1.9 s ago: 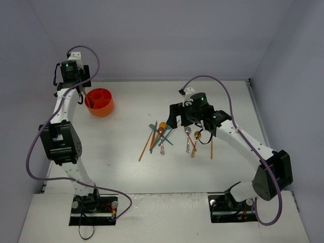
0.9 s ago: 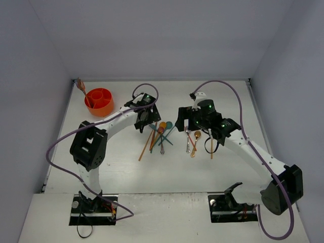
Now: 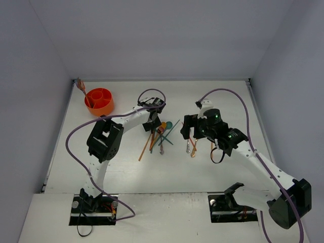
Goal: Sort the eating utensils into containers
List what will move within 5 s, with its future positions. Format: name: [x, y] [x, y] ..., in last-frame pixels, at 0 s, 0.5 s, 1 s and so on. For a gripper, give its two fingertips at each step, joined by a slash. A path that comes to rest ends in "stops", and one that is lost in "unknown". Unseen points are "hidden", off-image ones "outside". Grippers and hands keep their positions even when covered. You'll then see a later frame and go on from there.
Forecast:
teal plastic fork: [160, 134] [159, 132] [154, 125] [143, 115] [96, 93] [83, 91] stops
iridescent metal spoon: [161, 140] [160, 139] [164, 141] [169, 142] stops
teal chopstick: [169, 133] [165, 130] [175, 133] [179, 134] stops
robot's left gripper: [149, 129]/[154, 127] [150, 125]/[153, 123] [146, 115]/[150, 114] [136, 101]/[141, 100] [82, 80]/[87, 78] [70, 76]/[75, 75] [77, 81]/[81, 80] [79, 84]/[83, 84] [79, 87]/[85, 86] [75, 89]/[86, 87] [76, 83]/[93, 79]

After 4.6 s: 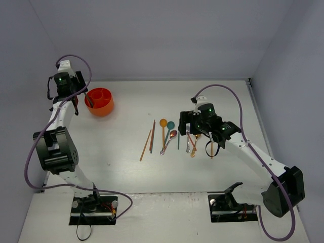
gold metal spoon: [195, 143] [195, 143] [195, 143] [195, 143] [187, 138] [172, 130] [166, 130] [163, 129] [144, 111] [116, 85] [109, 83]
robot's left gripper: [71, 88]/[84, 84] [90, 92]/[107, 89] [111, 126]/[127, 124] [117, 129]/[132, 127] [127, 124]/[142, 123] [146, 115]/[159, 113] [157, 114]/[165, 112] [162, 114]/[163, 113] [150, 104]/[151, 104] [111, 70]/[112, 70] [100, 70]/[101, 69]
robot's right gripper: [179, 128]/[195, 125] [184, 128]/[197, 128] [195, 134]/[202, 136] [195, 139]/[199, 140] [194, 134]/[196, 135] [167, 123]/[168, 122] [161, 126]/[163, 125] [159, 125]/[162, 123] [155, 127]/[168, 119] [163, 126]/[178, 119] [174, 123]/[190, 118]

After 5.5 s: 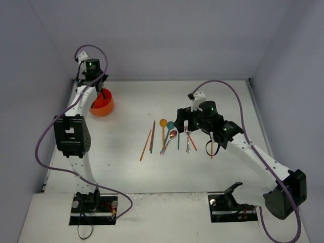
gold metal spoon: [106, 86] [106, 87] [107, 91] [108, 93] [108, 96] hidden [108, 97] stops
silver metal spoon: [188, 139] [188, 139] [188, 139] [188, 139] [188, 139] [188, 139] [188, 139] [188, 139] [188, 139] [187, 138] [176, 124]
robot's left gripper: [100, 77]/[101, 76] [100, 79]/[101, 78] [105, 82]/[106, 82] [106, 85]/[107, 84] [105, 86]/[110, 84] [108, 85]/[116, 82] [145, 96]/[155, 97] [144, 120]/[154, 121] [137, 122]/[148, 124] [134, 124]/[145, 124] [149, 111]/[161, 112]
robot's right gripper: [174, 124]/[190, 119] [174, 124]/[189, 119] [175, 126]/[190, 121] [175, 126]/[190, 121] [175, 127]/[190, 122] [175, 127]/[190, 123] [185, 125]/[199, 126] [189, 137]/[197, 138] [184, 141]/[190, 142] [186, 138]/[188, 138] [175, 120]/[177, 120]

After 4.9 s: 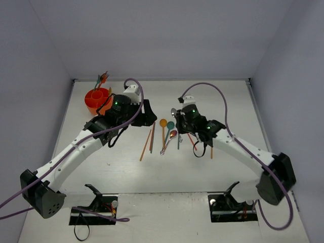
silver metal spoon: [177, 125] [173, 123] [162, 117] [150, 110] [134, 103] [116, 98] [102, 93] [106, 96] [107, 96] [107, 96] hidden
robot's left gripper: [144, 116]/[156, 117] [159, 109]/[170, 109] [165, 107]/[168, 106] [161, 102]/[162, 101] [118, 80]/[119, 80] [108, 81]/[109, 81] [105, 81]/[106, 81] [108, 88]/[109, 88] [104, 90]/[109, 89] [100, 80]/[111, 79] [120, 114]/[133, 114]
robot's right gripper: [177, 125]/[178, 125] [171, 122]/[172, 121] [169, 121]/[170, 121] [164, 122]/[172, 118] [166, 125]/[176, 119] [173, 121]/[183, 117] [173, 123]/[183, 118] [172, 123]/[182, 119] [172, 124]/[183, 120] [174, 127]/[183, 126] [171, 137]/[178, 138]

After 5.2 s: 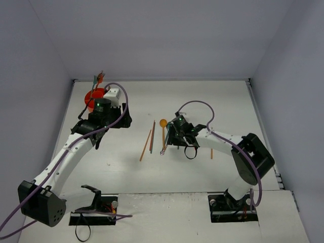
iridescent metal spoon: [169, 142] [169, 142] [169, 142] [171, 142] [165, 137] [155, 130] [152, 128] [151, 126] [146, 125] [123, 102] [107, 90]
robot's left gripper: [118, 119]/[130, 119] [115, 125]/[127, 125] [115, 126]/[127, 127] [116, 127]/[129, 127] [126, 125]/[137, 125] [139, 114]/[146, 112] [142, 113]/[147, 110] [144, 112]/[146, 111] [145, 112]/[146, 111] [123, 90]/[124, 89] [108, 79]/[109, 79]
robot's right gripper: [168, 142]/[174, 143] [165, 142]/[171, 143] [168, 140]/[170, 140] [172, 140]/[173, 140] [163, 135]/[164, 135] [153, 130]/[154, 129] [151, 128]/[152, 127] [150, 126]/[151, 125] [146, 128]/[152, 124] [153, 131]/[164, 125] [162, 135]/[174, 128]

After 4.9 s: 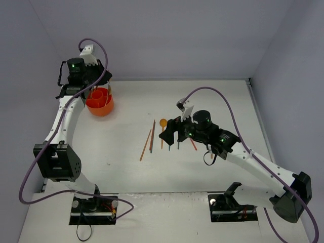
iridescent metal spoon: [109, 89] [103, 94] [103, 88] [105, 89] [107, 95] [108, 97] hidden hidden [108, 97] [108, 97] hidden
teal plastic spoon: [170, 135] [170, 135] [170, 135] [170, 135] [170, 135] [170, 135] [170, 135] [170, 135] [170, 135] [170, 134] [159, 118]
robot's left gripper: [110, 75]/[111, 75] [106, 83]/[107, 83] [105, 75]/[106, 74] [110, 81]/[111, 81] [110, 86]/[111, 86] [107, 89]/[110, 89] [105, 89]/[110, 88] [113, 106]/[127, 106] [106, 121]/[121, 119] [110, 123]/[124, 121] [135, 113]/[148, 113]
robot's right gripper: [160, 135]/[172, 128] [166, 133]/[179, 127] [166, 134]/[179, 127] [167, 134]/[179, 127] [167, 134]/[179, 127] [167, 134]/[179, 127] [169, 132]/[181, 129] [170, 135]/[178, 135] [168, 137]/[173, 137] [170, 134]/[171, 134] [159, 118]/[160, 117]

